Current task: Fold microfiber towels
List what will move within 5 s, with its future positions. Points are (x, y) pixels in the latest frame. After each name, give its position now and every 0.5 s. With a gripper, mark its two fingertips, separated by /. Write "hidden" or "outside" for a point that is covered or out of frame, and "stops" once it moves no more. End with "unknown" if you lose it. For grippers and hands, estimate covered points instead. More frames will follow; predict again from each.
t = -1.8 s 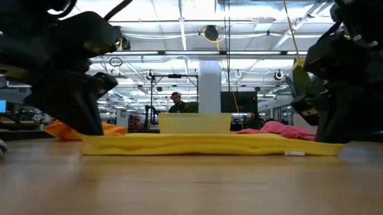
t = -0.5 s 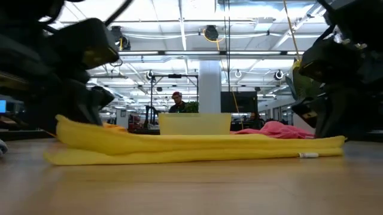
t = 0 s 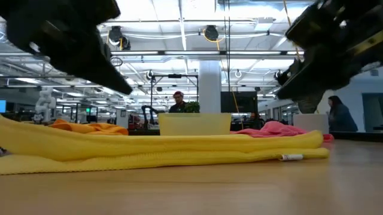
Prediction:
yellow microfiber towel: (171, 149) (173, 149) (166, 149) (171, 149) (177, 149) (192, 149) (218, 150) (241, 152) (253, 154) (256, 156) (252, 157)
robot's left gripper: (127, 96)/(127, 96) (80, 154)/(80, 154) (97, 128)/(97, 128) (88, 138)/(88, 138) (132, 104)/(132, 104) (105, 149)/(105, 149) (115, 83)/(114, 82) (169, 131)/(169, 131) (163, 135)/(163, 135) (175, 132)/(175, 132) (163, 133)/(164, 133)
robot's right gripper: (277, 96)/(277, 96) (262, 147)/(262, 147) (263, 104)/(263, 104) (274, 142)/(274, 142) (260, 72)/(260, 72) (242, 152)/(242, 152) (254, 88)/(254, 88) (301, 159)/(301, 159) (362, 102)/(362, 102) (238, 126)/(238, 126) (241, 126)/(241, 126)

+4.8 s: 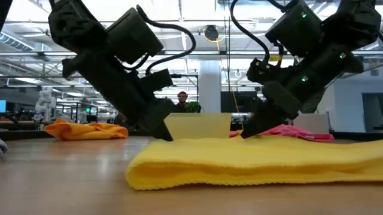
yellow microfiber towel: (257, 158) (244, 155) (230, 153) (227, 152) (227, 152) (227, 152) (231, 154) (239, 143) (248, 99) (232, 110) (223, 107)
robot's left gripper: (165, 147)/(165, 147) (173, 128)/(173, 128) (155, 142)/(156, 142) (157, 89)/(157, 89) (173, 59)/(173, 59) (177, 103)/(177, 103) (187, 98)/(187, 98) (167, 128)/(168, 128) (183, 152)/(184, 153) (178, 125)/(178, 125) (152, 133)/(151, 133)
robot's right gripper: (244, 135)/(244, 135) (233, 118)/(233, 118) (261, 141)/(261, 141) (252, 61)/(252, 61) (291, 31)/(284, 35) (305, 119)/(263, 113) (248, 169)/(235, 160) (277, 139)/(276, 139) (270, 28)/(270, 29) (214, 85)/(214, 86) (213, 89)/(213, 89)

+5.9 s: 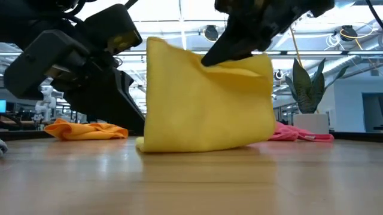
yellow microfiber towel: (206, 103) (208, 107) (210, 112) (212, 116) (215, 128) (216, 133) (217, 135) (218, 139) (218, 141) (218, 141) (222, 141)
robot's left gripper: (146, 130)/(146, 130) (182, 149)/(182, 149) (188, 150)/(187, 150) (148, 125)/(148, 125) (133, 118)/(133, 119) (138, 87)/(138, 87) (154, 113)/(154, 113) (145, 127)/(145, 127) (142, 128)/(142, 128) (157, 128)/(157, 128) (141, 134)/(141, 134)
robot's right gripper: (205, 62)/(205, 62) (211, 50)/(211, 51) (215, 30)/(215, 30) (202, 78)/(202, 78) (200, 113)/(200, 113) (204, 116)/(204, 116) (201, 129)/(201, 129) (199, 127)/(200, 128) (208, 76)/(208, 80) (240, 123)/(240, 124) (250, 110)/(250, 110)

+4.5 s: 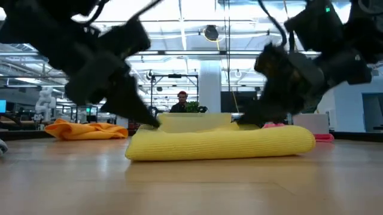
yellow microfiber towel: (218, 141) (222, 141) (226, 141) (230, 141) (225, 143) (220, 144) (214, 146) (204, 145) (200, 145) stops
robot's left gripper: (157, 128)/(157, 128) (141, 134)/(141, 134) (163, 117)/(163, 117) (152, 143)/(152, 144) (173, 118)/(173, 118) (147, 152)/(147, 152) (163, 127)/(163, 127) (143, 134)/(143, 134) (149, 101)/(149, 101) (132, 147)/(132, 147) (169, 76)/(169, 76)
robot's right gripper: (240, 123)/(240, 124) (250, 110)/(250, 110) (261, 123)/(261, 123) (303, 148)/(303, 148) (248, 100)/(248, 100) (261, 139)/(261, 139) (250, 98)/(250, 98) (264, 126)/(264, 126) (271, 46)/(268, 48) (267, 150)/(267, 150) (259, 80)/(258, 80)

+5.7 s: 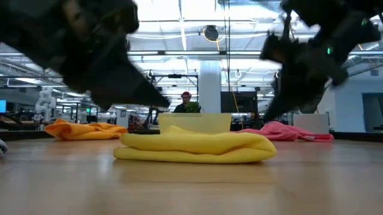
yellow microfiber towel: (195, 146) (195, 147) (206, 148) (213, 146) (216, 146) (217, 146) (217, 146) (215, 139) (195, 145) (179, 146) (183, 146)
robot's left gripper: (170, 101)/(170, 101) (181, 139)/(182, 139) (182, 123)/(182, 123) (166, 145)/(166, 146) (184, 117)/(184, 116) (159, 103)/(153, 104) (161, 129)/(148, 139) (168, 108)/(168, 109) (132, 127)/(131, 127) (114, 140)/(112, 141) (123, 119)/(103, 131)
robot's right gripper: (264, 116)/(263, 116) (247, 141)/(247, 141) (243, 92)/(243, 92) (238, 143)/(238, 143) (247, 104)/(247, 104) (248, 84)/(246, 86) (248, 84)/(245, 87) (249, 86)/(245, 88) (250, 94)/(247, 95) (237, 142)/(237, 142) (239, 107)/(239, 108)

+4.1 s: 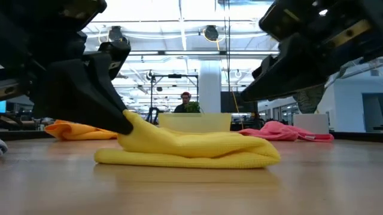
yellow microfiber towel: (190, 148) (177, 146) (185, 146) (214, 147) (225, 147) (227, 147) (224, 146) (217, 145) (218, 137) (218, 110) (214, 110)
robot's left gripper: (131, 127)/(130, 127) (110, 145)/(106, 148) (130, 113)/(112, 126) (132, 158)/(122, 168) (148, 90)/(145, 92) (187, 119)/(187, 119) (168, 137)/(168, 138) (168, 138)/(168, 138) (175, 127)/(175, 127) (181, 138)/(182, 139) (162, 134)/(162, 134)
robot's right gripper: (245, 95)/(243, 97) (239, 145)/(239, 145) (235, 94)/(235, 94) (249, 137)/(248, 137) (274, 73)/(274, 73) (267, 127)/(243, 118) (249, 149)/(232, 137) (235, 158)/(217, 142) (232, 156)/(231, 155) (243, 67)/(242, 67) (222, 58)/(221, 59)

